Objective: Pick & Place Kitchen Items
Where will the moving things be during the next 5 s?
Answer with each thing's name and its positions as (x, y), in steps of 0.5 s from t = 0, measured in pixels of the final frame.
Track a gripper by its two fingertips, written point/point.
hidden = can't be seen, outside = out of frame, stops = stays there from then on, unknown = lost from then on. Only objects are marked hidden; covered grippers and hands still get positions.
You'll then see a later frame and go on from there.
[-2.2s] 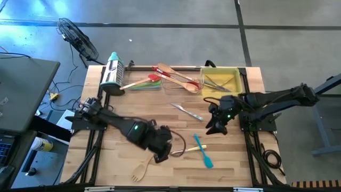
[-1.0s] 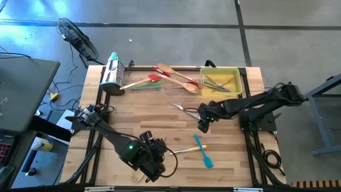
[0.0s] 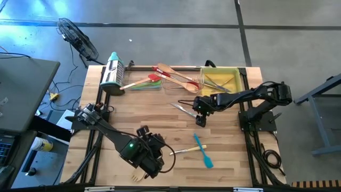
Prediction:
silver metal knife: (187, 111) (187, 111) (187, 111) (188, 109) (191, 110) (200, 101) (213, 77) (219, 71) (219, 77) (219, 81) (219, 85)
robot's left gripper: (157, 139)/(160, 146) (158, 137)/(161, 144) (159, 136)/(162, 143) (160, 136)/(163, 143) (159, 137)/(163, 143) (160, 135)/(163, 142) (160, 134)/(164, 141) (158, 134)/(161, 141) (155, 132)/(158, 138) stops
robot's right gripper: (196, 118)/(198, 111) (197, 121)/(199, 114) (199, 119)/(201, 115) (202, 116)/(203, 115) (203, 115)/(203, 114) (208, 112)/(208, 112) (225, 85)/(226, 85) (230, 80)/(231, 80) (228, 86)/(229, 85) (229, 91)/(230, 90) (228, 92)/(230, 90)

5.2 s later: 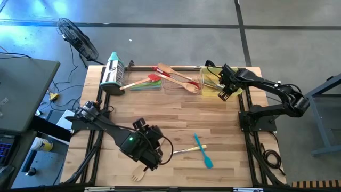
robot's left gripper: (153, 130)/(157, 137) (154, 130)/(158, 137) (154, 130)/(158, 137) (155, 131)/(159, 137) (156, 132)/(159, 139) (156, 132)/(160, 139) (160, 137)/(163, 144) (165, 143)/(168, 150) (167, 149)/(169, 156) stops
robot's right gripper: (227, 92)/(229, 90) (226, 93)/(228, 91) (223, 94)/(228, 89) (221, 94)/(227, 86) (214, 84)/(221, 77) (198, 101)/(199, 94) (203, 130)/(200, 123) (202, 141)/(202, 132) (198, 147)/(201, 137) (197, 150)/(202, 142) (200, 140)/(207, 132)

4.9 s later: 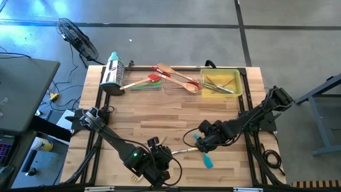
blue silicone spatula: (204, 151) (204, 151) (204, 151) (204, 151) (204, 151) (204, 151) (204, 150) (205, 148) (203, 148) (197, 148) (189, 148)
robot's right gripper: (200, 140)/(207, 133) (199, 138)/(207, 131) (198, 140)/(205, 132) (196, 142)/(203, 135) (195, 144)/(202, 137) (196, 144)/(201, 139) (198, 143)/(200, 140) (198, 142)/(199, 141) (197, 142)/(197, 141) (191, 143)/(191, 142) (177, 149)/(177, 147)

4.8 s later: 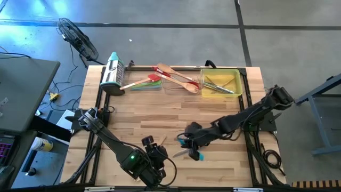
blue silicone spatula: (190, 149) (187, 146) (183, 143) (182, 140) (183, 138) (182, 136) (181, 134) (181, 133) (181, 133) (181, 133) (179, 130)
robot's left gripper: (162, 149)/(165, 156) (168, 146)/(170, 154) (175, 145)/(177, 153) (180, 139)/(181, 148) (184, 134)/(185, 142) (188, 130)/(191, 138) (189, 128)/(192, 136) (191, 130)/(191, 131) (189, 130)/(189, 131) (187, 130)/(187, 130) (185, 129)/(185, 129)
robot's right gripper: (182, 146)/(182, 145) (177, 148)/(176, 146) (174, 141)/(174, 140) (176, 136)/(175, 134) (177, 133)/(177, 132) (178, 132)/(178, 131) (179, 132)/(179, 130) (179, 132)/(179, 131) (180, 137)/(179, 129) (189, 129)/(189, 115) (199, 122)/(199, 109)

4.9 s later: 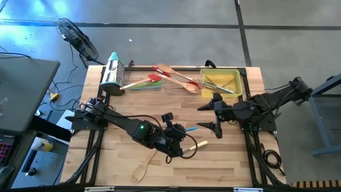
blue silicone spatula: (181, 132) (171, 123) (162, 110) (155, 95) (152, 78) hidden hidden hidden (140, 71) (140, 73) (139, 75)
robot's left gripper: (185, 130)/(185, 130) (175, 121)/(175, 122) (161, 108)/(161, 108) (154, 96)/(154, 96) (149, 79)/(149, 79) (138, 62)/(138, 62) (128, 54)/(129, 54) (135, 55)/(136, 55) (135, 71)/(135, 71) (137, 75)/(137, 75) (136, 78)/(136, 78)
robot's right gripper: (197, 123)/(198, 110) (202, 121)/(204, 109) (205, 124)/(207, 112) (206, 124)/(207, 111) (204, 113)/(206, 101) (202, 103)/(204, 92) stops

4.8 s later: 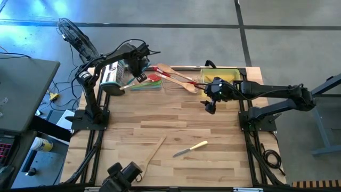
robot's left gripper: (137, 76)/(137, 77) (135, 78)/(136, 79) (134, 81)/(136, 82) (134, 88)/(135, 89) (131, 102)/(132, 103) (130, 118)/(132, 121) (142, 131)/(146, 136) (148, 150)/(152, 155) (139, 171)/(144, 176) (134, 164)/(139, 169) (138, 165)/(144, 169)
robot's right gripper: (201, 101)/(204, 92) (201, 103)/(204, 94) (201, 103)/(204, 94) (201, 105)/(205, 96) (201, 106)/(204, 96) (201, 110)/(203, 100) (200, 111)/(202, 101) (203, 124)/(200, 114) (198, 133)/(194, 123) (194, 155)/(190, 145) (200, 167)/(196, 156)

